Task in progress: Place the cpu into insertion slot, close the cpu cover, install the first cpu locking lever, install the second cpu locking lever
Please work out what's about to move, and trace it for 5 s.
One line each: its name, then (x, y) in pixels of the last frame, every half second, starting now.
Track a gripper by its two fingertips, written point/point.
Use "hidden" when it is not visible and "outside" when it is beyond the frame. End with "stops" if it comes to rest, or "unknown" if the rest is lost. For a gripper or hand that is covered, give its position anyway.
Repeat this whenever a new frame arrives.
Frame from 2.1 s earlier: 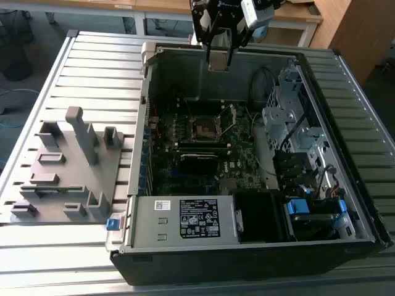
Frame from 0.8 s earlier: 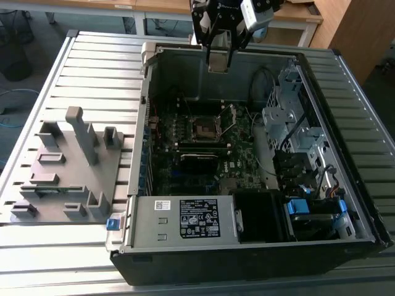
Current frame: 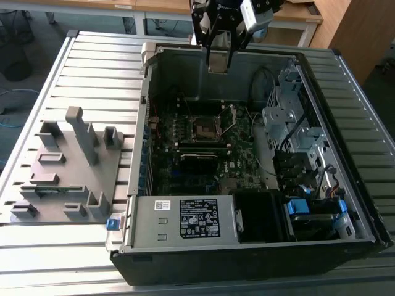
square silver CPU: (218, 64) (218, 65) (218, 65) (218, 66) (217, 66) (217, 68) (217, 70) (217, 71) stops
black two-finger gripper: (207, 65)/(228, 67) (207, 66)/(228, 68) (207, 67)/(228, 69) (207, 67)/(228, 69) (207, 68)/(228, 70) (207, 69)/(228, 71) (206, 71)/(227, 73) (206, 73)/(227, 74) stops

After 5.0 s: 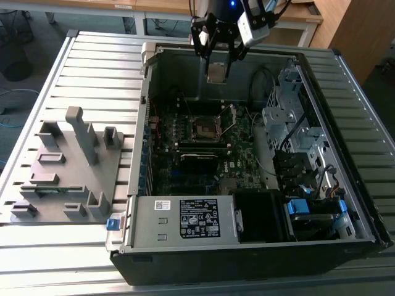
square silver CPU: (217, 74) (216, 74) (216, 75) (216, 78) (215, 80) (215, 81) (215, 83) (215, 84) (215, 86) stops
black two-finger gripper: (206, 75)/(226, 77) (206, 76)/(226, 77) (206, 76)/(226, 78) (206, 79)/(226, 81) (206, 82)/(225, 83) (206, 82)/(225, 84) (205, 84)/(225, 86) (205, 85)/(225, 87) (205, 87)/(225, 89) (205, 88)/(224, 90) (204, 90)/(224, 92)

